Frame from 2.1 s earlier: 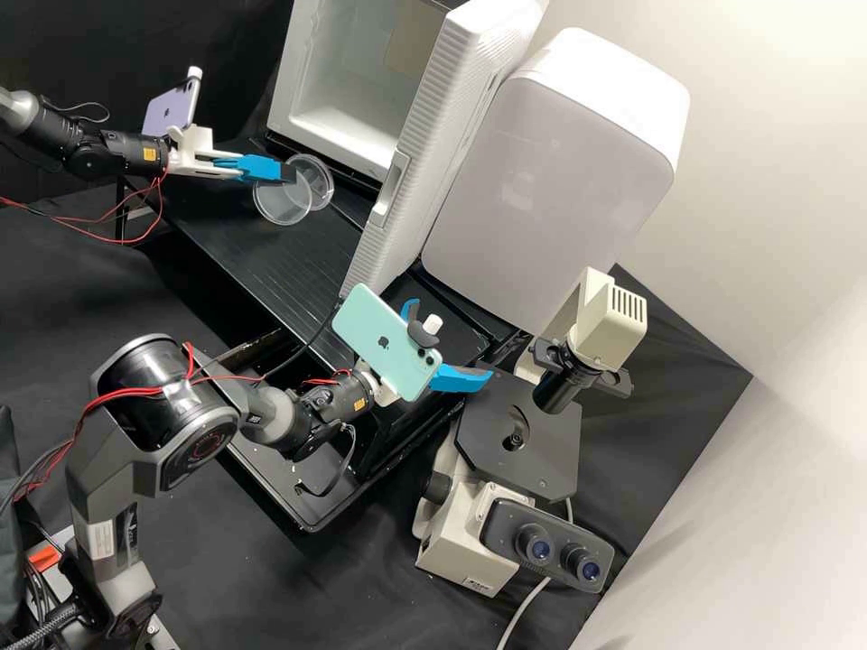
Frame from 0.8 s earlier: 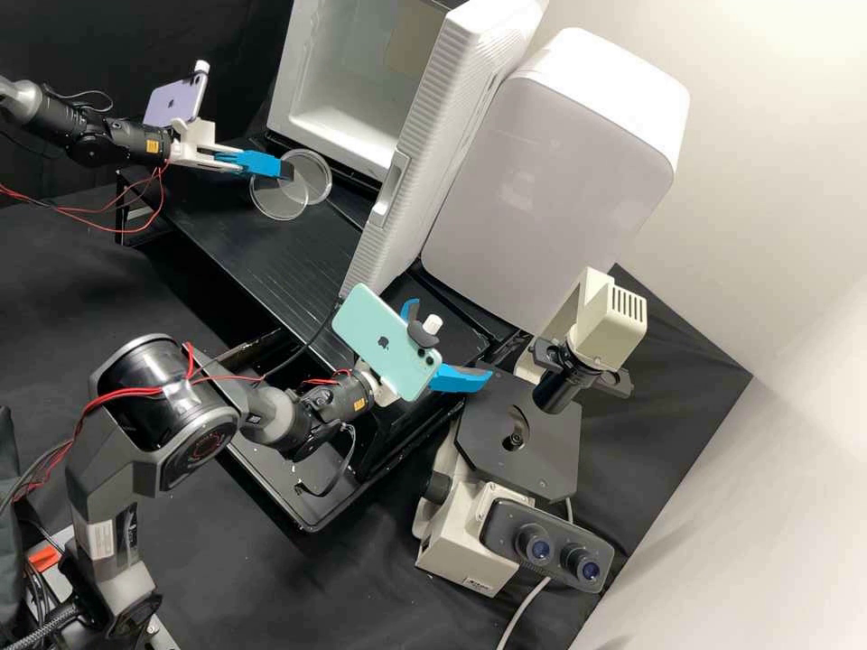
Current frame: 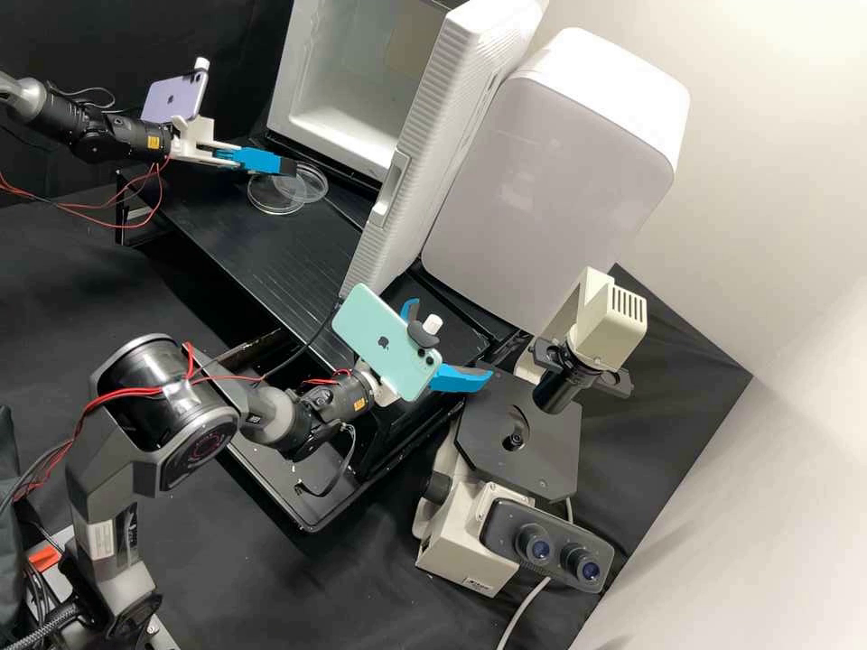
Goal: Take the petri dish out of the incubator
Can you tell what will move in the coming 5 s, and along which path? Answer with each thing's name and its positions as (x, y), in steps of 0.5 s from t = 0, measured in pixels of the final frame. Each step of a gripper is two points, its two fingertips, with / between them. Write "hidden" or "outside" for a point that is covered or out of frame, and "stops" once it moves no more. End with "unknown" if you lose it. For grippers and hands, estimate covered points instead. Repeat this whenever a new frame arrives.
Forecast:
left gripper: (297, 167)/(279, 161) (282, 155)/(254, 144) (277, 171)/(236, 145) (266, 192)/(222, 148) (263, 199)/(218, 142) (271, 225)/(228, 165) (281, 223)/(236, 165) (291, 221)/(244, 164) stops

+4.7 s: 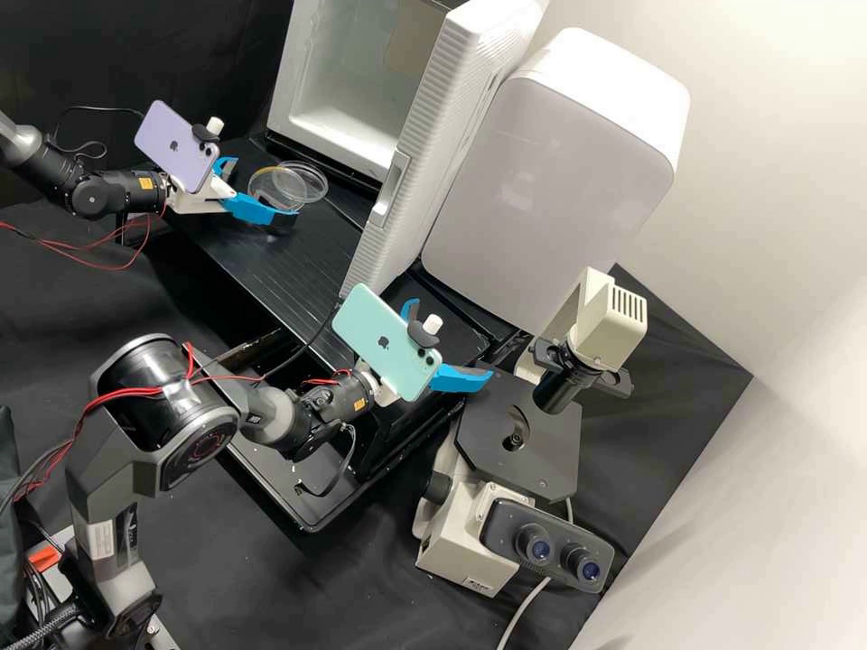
clear petri dish lid: (276, 191) (276, 191) (276, 191) (276, 191) (277, 190) (278, 190) (280, 190) (283, 173) (289, 130) (290, 158) (293, 164)
left gripper: (297, 219)/(249, 164) (297, 219)/(251, 164) (297, 219)/(251, 164) (297, 218)/(252, 165) (295, 214)/(257, 167) (292, 209)/(265, 171) (295, 208)/(270, 173) (298, 189)/(273, 156) (305, 145)/(278, 112) (310, 175)/(282, 139) (314, 180)/(286, 145)

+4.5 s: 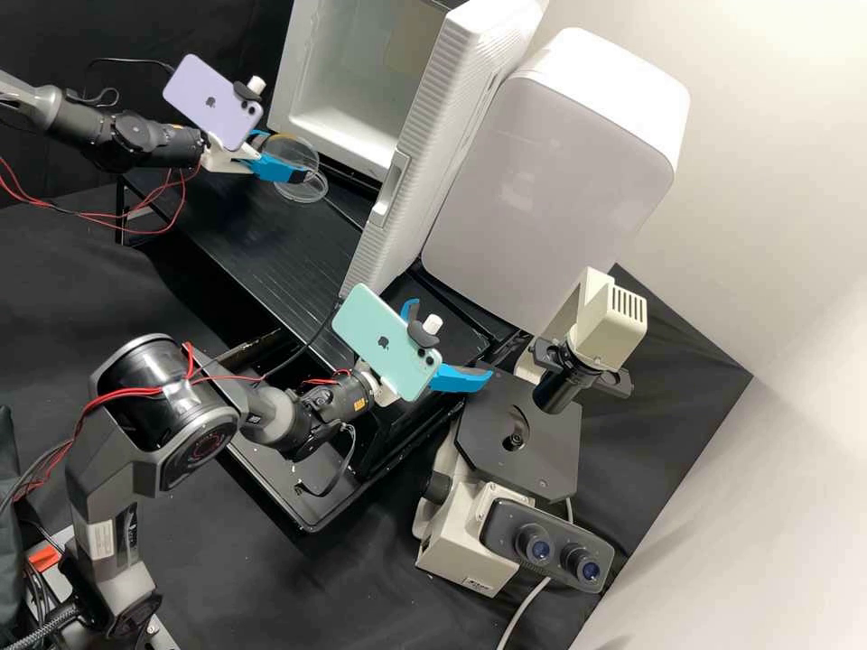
clear petri dish lid: (290, 158) (293, 164) (297, 169) (300, 174) stops
left gripper: (310, 175)/(282, 139) (314, 180)/(286, 145) (317, 185)/(291, 150) (319, 192)/(294, 156) (319, 201)/(294, 163) (325, 205)/(293, 161) (329, 203)/(293, 160) (337, 196)/(297, 152) (334, 201)/(293, 155) stops

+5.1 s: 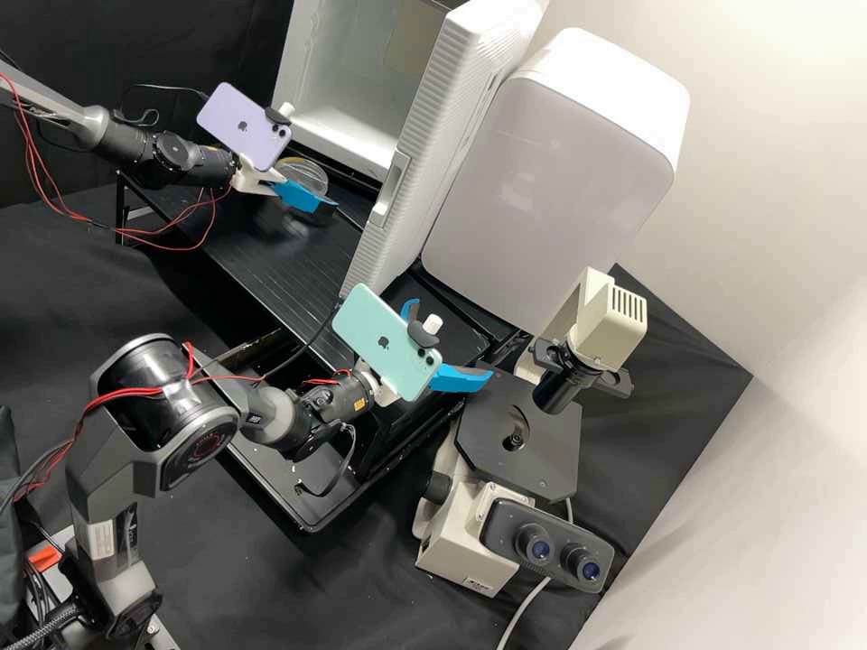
left gripper: (337, 206)/(298, 158) (336, 205)/(298, 158) (334, 204)/(298, 158) (333, 203)/(298, 158) (333, 203)/(298, 158) (333, 203)/(298, 158) (333, 203)/(298, 158) (332, 202)/(299, 159) (329, 198)/(300, 161) (326, 196)/(299, 162) (323, 196)/(296, 162)

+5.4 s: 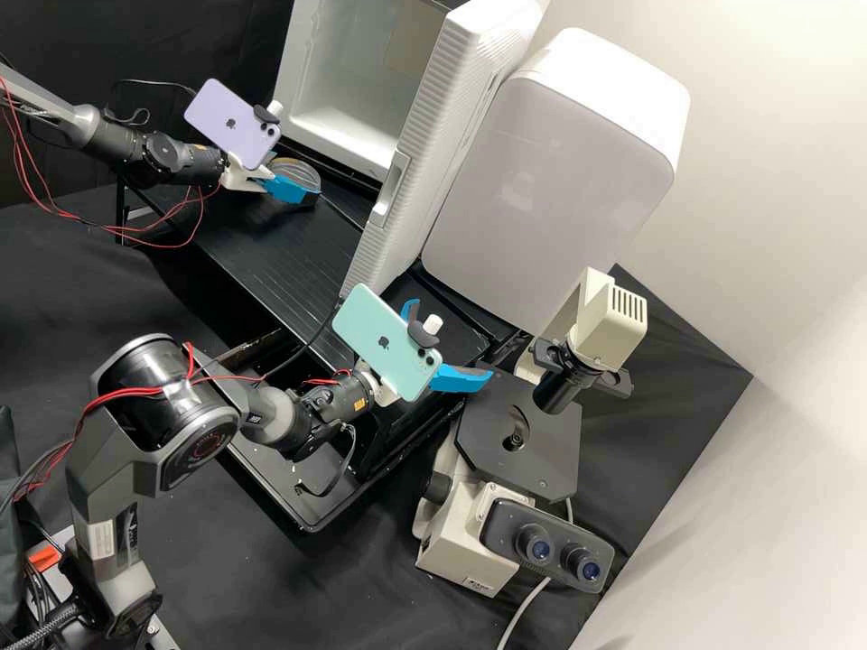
left gripper: (320, 196)/(293, 161) (309, 195)/(280, 159) (300, 207)/(270, 167) (297, 207)/(270, 166) (307, 200)/(279, 161) (316, 194)/(288, 157) (318, 194)/(288, 157) stops

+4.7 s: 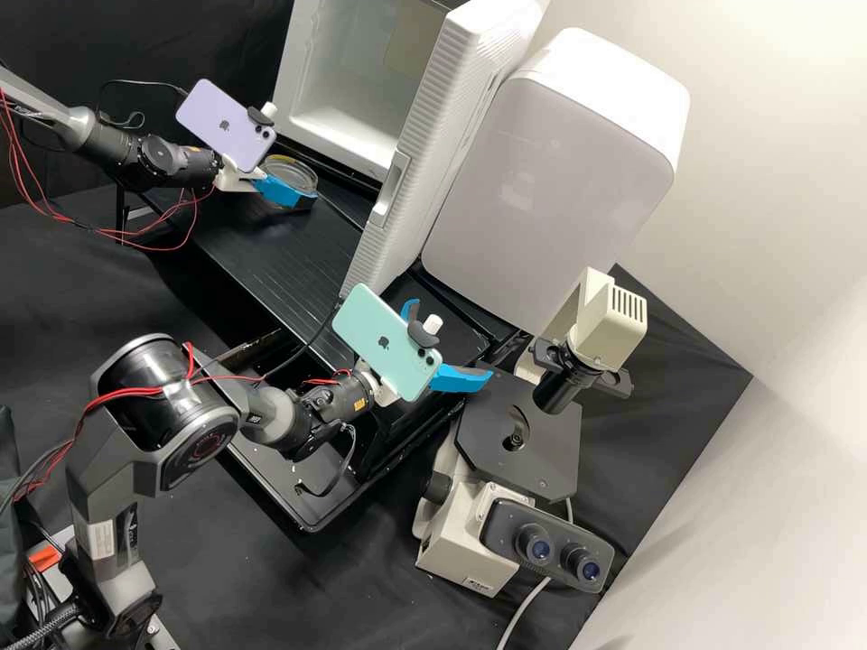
clear petri dish lid: (290, 176) (290, 177) (290, 177) (293, 179) (298, 180) (296, 180) (289, 180) (275, 180) (267, 187) (261, 191) (255, 194)
clear petri dish base: (290, 184) (290, 185) (290, 185) (292, 186) (295, 187) (293, 187) (286, 187) (274, 187) (266, 191) (260, 195) (254, 198)
left gripper: (316, 200)/(284, 161) (316, 201)/(285, 162) (316, 202)/(286, 162) (316, 202)/(288, 163) (318, 203)/(290, 164) (315, 202)/(287, 163) (306, 202)/(278, 161) (293, 202)/(266, 161) (282, 209)/(255, 167) (273, 213)/(246, 169) (266, 219)/(239, 173)

